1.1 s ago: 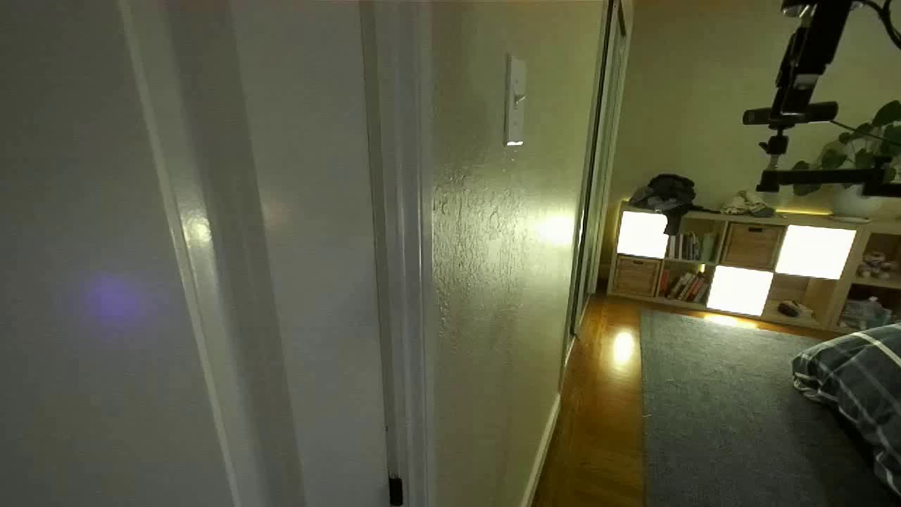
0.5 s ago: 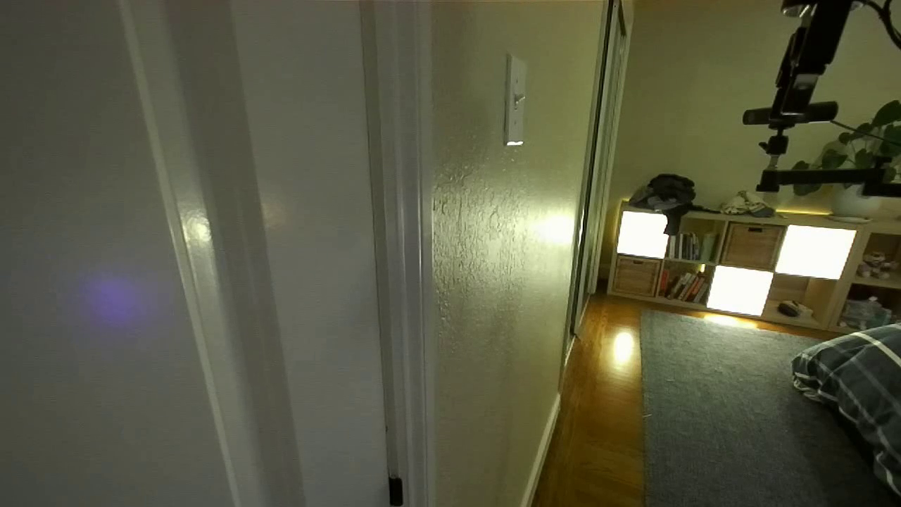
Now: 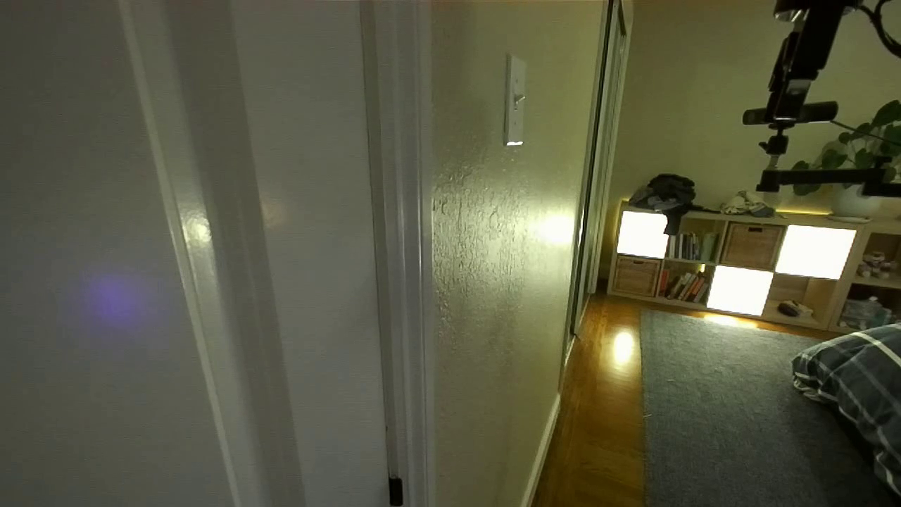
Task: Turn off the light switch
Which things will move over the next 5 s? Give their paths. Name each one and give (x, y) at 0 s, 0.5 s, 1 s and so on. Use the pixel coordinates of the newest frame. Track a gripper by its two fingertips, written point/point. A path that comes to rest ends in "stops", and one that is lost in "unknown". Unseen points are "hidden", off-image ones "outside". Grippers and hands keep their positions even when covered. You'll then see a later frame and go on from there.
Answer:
gripper: (772, 124)/(785, 120) (703, 144)/(706, 149) (641, 136)/(636, 139) (634, 134)/(627, 137) (618, 138)/(613, 143) (584, 128)/(578, 132) (561, 95)/(557, 96) (545, 76)/(545, 76) (523, 82)/(522, 82) (522, 84)/(521, 84) (524, 95)/(523, 96)

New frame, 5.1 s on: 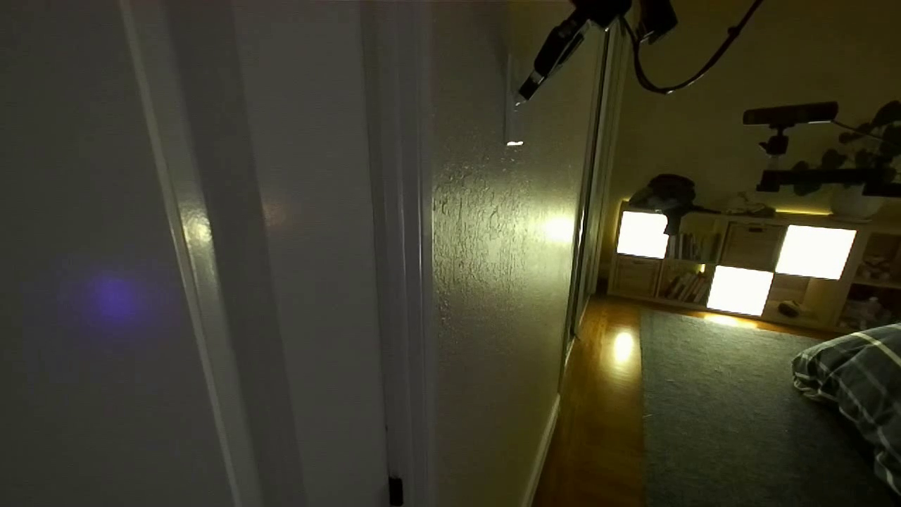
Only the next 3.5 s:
gripper: (524, 96)/(523, 96) (525, 104)/(524, 104) (529, 112)/(528, 112) (560, 146)/(559, 146) (597, 163)/(596, 164) stops

